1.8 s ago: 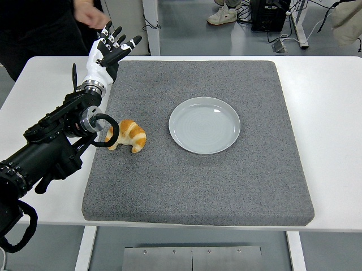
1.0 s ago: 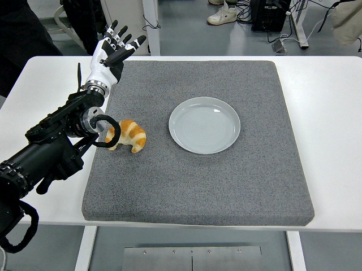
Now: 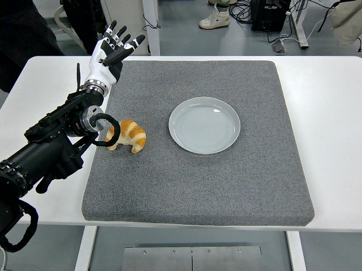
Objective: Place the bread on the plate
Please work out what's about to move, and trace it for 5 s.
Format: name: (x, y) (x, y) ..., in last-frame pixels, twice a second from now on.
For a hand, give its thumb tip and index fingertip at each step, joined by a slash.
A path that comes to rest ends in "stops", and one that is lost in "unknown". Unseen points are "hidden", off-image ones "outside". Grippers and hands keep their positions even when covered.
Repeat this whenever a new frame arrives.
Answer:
golden croissant: (126, 135) (126, 135) (126, 135) (126, 135) (126, 135) (126, 135) (126, 135) (126, 135) (127, 134) (128, 129) (103, 94)
black and white robot hand: (144, 36)/(115, 21) (143, 20)/(116, 3) (151, 48)/(133, 10) (135, 96)/(136, 48) (121, 133)/(137, 80) (118, 144)/(136, 94) (124, 146)/(139, 98) (129, 148)/(143, 102) (133, 146)/(144, 116) (133, 141)/(144, 121) (109, 105)/(119, 86)

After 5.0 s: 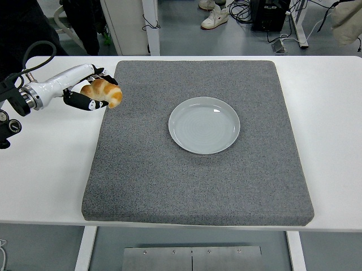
golden croissant: (102, 93) (101, 31) (180, 40) (208, 95) (207, 112) (206, 125) (203, 124) (203, 121) (203, 122) stops
black and white robot hand: (107, 103)/(118, 84) (108, 45)/(119, 23) (184, 54)/(198, 33) (212, 106)/(226, 90) (211, 123)/(225, 108) (209, 136)/(223, 122) (207, 135)/(220, 118) (207, 132)/(224, 109) (207, 134)/(224, 103) (207, 130)/(221, 83) (203, 100)/(204, 50)

